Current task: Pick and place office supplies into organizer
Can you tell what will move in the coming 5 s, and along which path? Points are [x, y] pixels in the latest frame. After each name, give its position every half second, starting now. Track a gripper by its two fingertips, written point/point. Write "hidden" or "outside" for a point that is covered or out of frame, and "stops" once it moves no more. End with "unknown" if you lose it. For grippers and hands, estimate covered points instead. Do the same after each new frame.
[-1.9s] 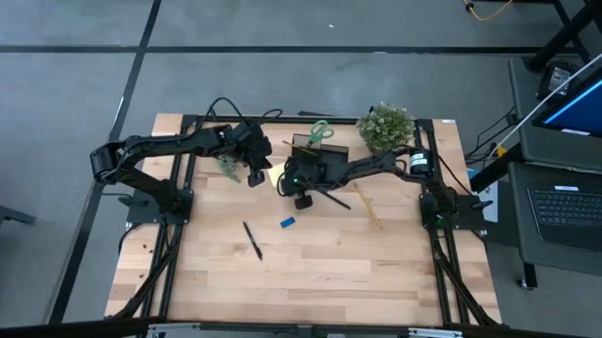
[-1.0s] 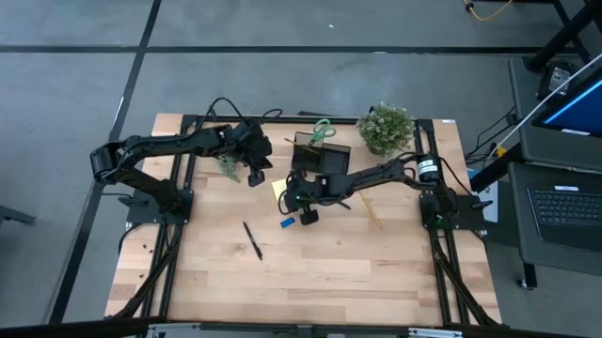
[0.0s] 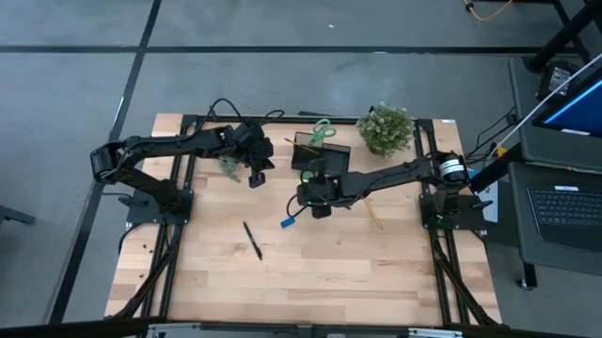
robot's left gripper: [274, 167]/[274, 168] [276, 175]/[276, 175] [278, 187]/[278, 187] stops
robot's right gripper: [309, 183]/[309, 183] [316, 182]/[316, 182] [315, 201]/[315, 201] [314, 208]/[312, 202] [312, 215]/[310, 203] [312, 210]/[310, 199] [314, 206]/[312, 195] [316, 205]/[314, 195] [317, 201]/[315, 196] [317, 197]/[317, 196] [319, 195]/[319, 195]

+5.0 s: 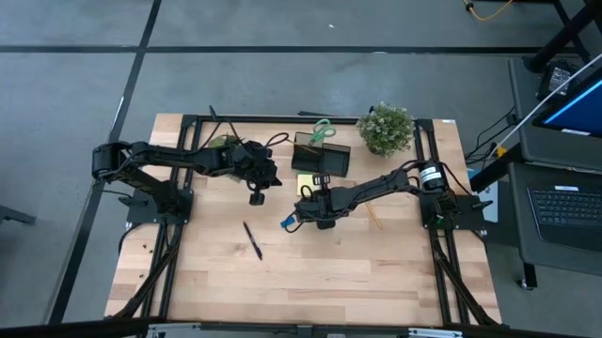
robot's left gripper: [282, 185]/[282, 185] [282, 185]/[282, 185] [288, 188]/[288, 189] [293, 189]/[291, 193] [292, 184]/[290, 189] stops
robot's right gripper: [319, 195]/[319, 195] [317, 192]/[317, 192] [317, 192]/[317, 192] [317, 192]/[317, 192] [317, 192]/[317, 192] [321, 181]/[321, 181] [331, 168]/[331, 168] [329, 172]/[329, 172] [317, 182]/[317, 182] [323, 179]/[323, 179] [329, 182]/[331, 180]

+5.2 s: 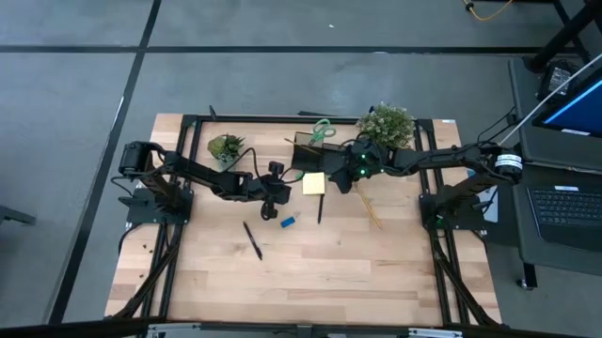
yellow sticky note pad: [314, 184] [314, 184] [314, 184] [314, 184] [313, 184] [311, 184] [310, 185] [309, 185] [308, 185] [310, 178] [322, 166]
robot's right gripper: [329, 180]/[332, 176] [321, 181]/[326, 176] [320, 184]/[326, 180] [319, 184]/[325, 181] [319, 184]/[325, 180] [315, 184]/[321, 181] [315, 185]/[321, 182] [318, 184]/[319, 183] [316, 183]/[316, 183] [317, 177]/[317, 177] [334, 160]/[334, 160]

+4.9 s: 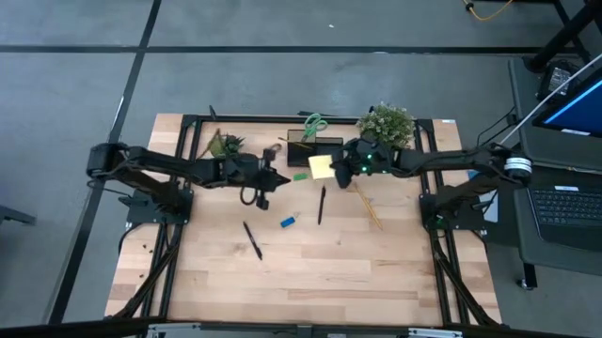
yellow sticky note pad: [322, 167] [324, 160] [326, 153] stops
robot's left gripper: [291, 181]/[291, 181] [284, 177]/[284, 177] [283, 176]/[283, 176] [283, 176]/[283, 176] [283, 176]/[283, 176] [283, 176]/[283, 176] [287, 185]/[287, 185] [286, 201]/[286, 201] stops
robot's right gripper: [330, 166]/[331, 165] [341, 149]/[342, 148] [336, 149]/[337, 149] [335, 151]/[338, 149] [332, 150]/[336, 147] [321, 152]/[321, 151] [318, 162]/[318, 162] [341, 180]/[341, 180] [355, 185]/[355, 185] [356, 188]/[358, 186] [361, 193]/[365, 188]

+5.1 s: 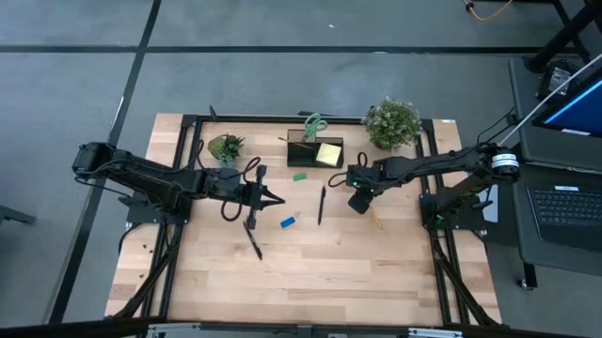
robot's right gripper: [361, 195]/[365, 189] [359, 196]/[364, 191] [358, 194]/[363, 188] [359, 197]/[364, 192] [361, 201]/[366, 196] [361, 202]/[366, 198] [361, 202]/[366, 198] [362, 202]/[366, 198] [362, 201]/[363, 199] [361, 200]/[362, 199] [353, 197]/[353, 195]

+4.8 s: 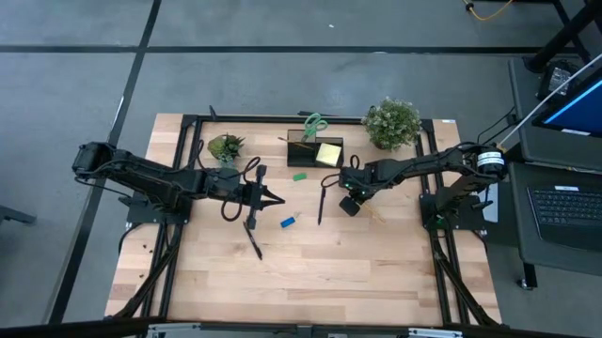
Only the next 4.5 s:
yellow pencil: [365, 204] [357, 198] [339, 184] [315, 159] [309, 145] [304, 131] [300, 131] [296, 131] [295, 133] [297, 139]
robot's left gripper: [285, 202]/[285, 202] [285, 202]/[285, 202] [285, 198]/[284, 198] [271, 194]/[271, 194] [266, 194]/[266, 194] stops
robot's right gripper: [354, 198]/[355, 196] [348, 194]/[349, 193] [327, 182]/[328, 180] [307, 153]/[308, 151] [299, 132]/[300, 130] [291, 122]/[292, 120] [289, 116]/[289, 114] [286, 120]/[287, 119] [289, 124]/[290, 123] [292, 128]/[294, 125]

